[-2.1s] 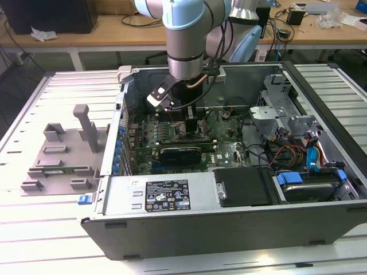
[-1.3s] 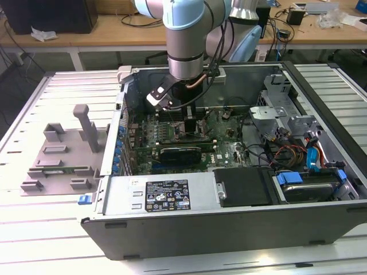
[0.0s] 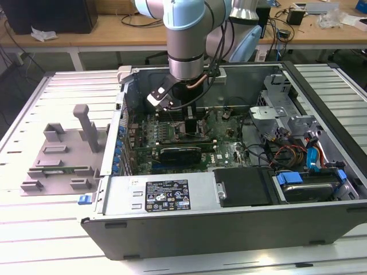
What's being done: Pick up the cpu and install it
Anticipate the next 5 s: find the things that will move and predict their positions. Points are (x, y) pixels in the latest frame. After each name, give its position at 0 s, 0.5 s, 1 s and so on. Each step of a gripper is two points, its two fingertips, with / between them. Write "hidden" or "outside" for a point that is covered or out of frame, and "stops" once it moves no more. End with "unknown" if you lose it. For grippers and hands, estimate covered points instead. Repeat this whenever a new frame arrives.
gripper: (190, 137)/(189, 126) (190, 137)/(189, 125) (190, 133)/(189, 121) (190, 131)/(189, 118) (190, 129)/(189, 120) (190, 126)/(190, 124) (190, 125)/(190, 125) (190, 126)/(190, 126) stops

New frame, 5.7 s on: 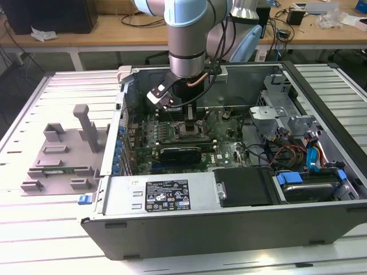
gripper: (189, 130)/(189, 130) (190, 129)/(190, 129) (190, 122)/(190, 121) (191, 114)/(191, 114) (191, 114)/(191, 113) (191, 114)/(191, 113) (191, 113)/(191, 113) (191, 113)/(191, 113) (191, 110)/(191, 109) (200, 110)/(200, 109) (213, 110)/(213, 109)

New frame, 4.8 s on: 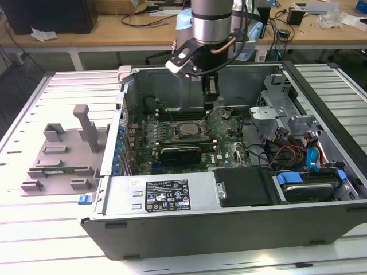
metal CPU socket retention frame: (211, 121) (211, 121) (211, 121) (211, 121) (211, 121) (211, 121) (211, 121) (211, 121) (211, 121) (206, 120) (201, 120)
gripper: (207, 110)/(207, 109) (218, 109)/(218, 109) (226, 109)/(226, 109) (227, 110)/(227, 110) (227, 113)/(227, 113) (227, 114)/(227, 114) (226, 116)/(226, 116) (226, 116)/(226, 116) (224, 116)/(224, 116) (216, 116)/(216, 115) (208, 115)/(208, 115)

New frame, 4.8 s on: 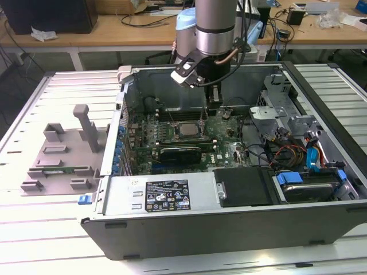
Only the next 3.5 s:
metal CPU socket retention frame: (202, 119) (199, 121) (196, 124) (193, 126) (190, 128) stops
gripper: (211, 115)/(211, 115) (207, 115)/(207, 115) (205, 115)/(205, 115) (203, 116)/(203, 116) (200, 117)/(200, 117) (197, 118)/(197, 118) (192, 119)/(192, 119) (191, 119)/(191, 119)

